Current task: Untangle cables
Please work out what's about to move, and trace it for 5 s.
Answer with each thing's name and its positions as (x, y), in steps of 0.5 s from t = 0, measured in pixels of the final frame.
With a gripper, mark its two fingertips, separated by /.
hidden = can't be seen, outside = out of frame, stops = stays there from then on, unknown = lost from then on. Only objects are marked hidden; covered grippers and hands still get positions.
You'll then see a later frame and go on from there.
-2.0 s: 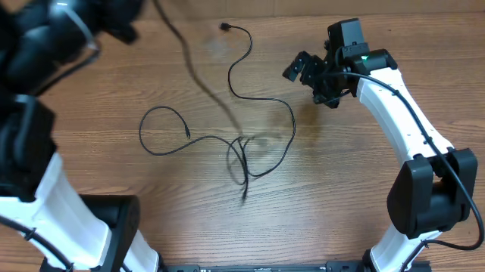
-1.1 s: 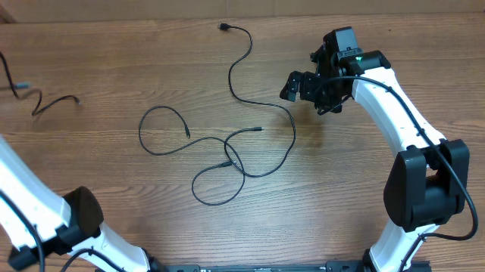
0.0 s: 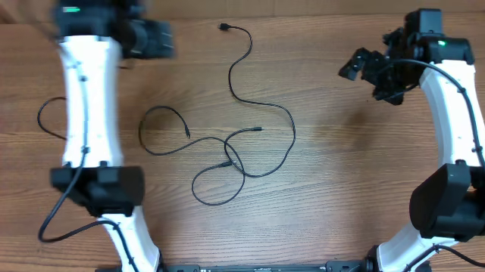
black cable with wide plug: (258, 109) (258, 109) (258, 109) (259, 110) (257, 106) (256, 104) (256, 104) (255, 104) (249, 103) (244, 100) (243, 94)
robot's left gripper: (144, 53)/(180, 50) (249, 71)/(283, 70) (263, 104)/(290, 98) (267, 109)/(285, 104) (253, 63)/(253, 63) (171, 13)/(183, 9) (213, 49)/(227, 47) (225, 56)/(240, 54) (224, 56)/(241, 54) (233, 58)/(256, 54) (242, 50)/(265, 30)
robot's right gripper: (343, 75)/(372, 93) (356, 80)/(385, 100) (355, 84)/(385, 103) (355, 84)/(385, 103) (355, 85)/(385, 104) (340, 85)/(369, 98) (287, 107)/(306, 108) (264, 113)/(282, 113) (249, 126)/(249, 126) (253, 75)/(253, 75) (251, 55)/(251, 55)

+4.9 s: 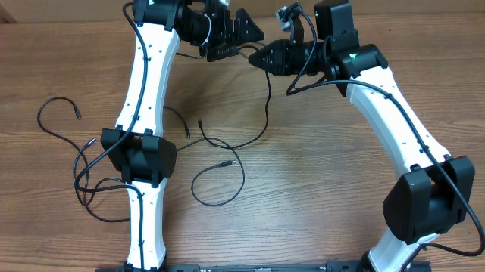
black cable with wide plug: (244, 94) (241, 92) (189, 52) (92, 72) (73, 96) (105, 88) stops
thin black USB cable: (195, 153) (195, 153) (195, 153) (195, 153) (195, 153) (195, 153) (195, 153) (195, 153) (195, 153) (193, 140) (162, 123)
robot's left gripper: (240, 50)/(264, 34) (257, 28)/(258, 26) outside (52, 32)/(52, 32) (24, 83)/(55, 54) (77, 61)/(114, 40) (193, 86)/(230, 85) (179, 121)/(207, 113) (178, 138)/(198, 130) (184, 120)/(185, 120) outside
robot's right gripper: (252, 59)/(252, 59) (244, 52)/(244, 52) (250, 60)/(264, 64) (263, 80)/(283, 84) (264, 82)/(286, 85) (285, 80)/(315, 87) (317, 79)/(347, 91) (317, 82)/(347, 92) (318, 82)/(348, 93) (318, 84)/(348, 94) (308, 85)/(339, 93)

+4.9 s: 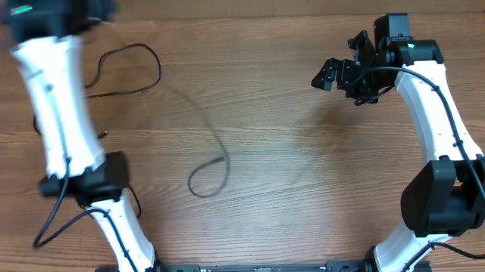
thin black USB cable: (189, 121) (77, 132) (66, 146) stops
robot's left gripper: (89, 6)/(89, 6) outside outside outside outside stops
robot's right gripper: (314, 85)/(344, 94) (286, 89)/(317, 93) (286, 92)/(317, 96) (298, 72)/(335, 76) (333, 66)/(380, 64) (352, 71)/(404, 67) (358, 56)/(412, 48) (369, 123)/(418, 116) (358, 144)/(400, 140) (350, 152)/(390, 151) (350, 152)/(390, 151)

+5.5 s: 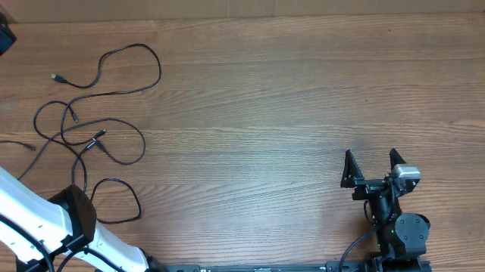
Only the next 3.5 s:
robot's left gripper: outside (11, 95)/(63, 65) (96, 114)/(143, 110) (125, 152)/(167, 153) (127, 160)/(169, 160) stops

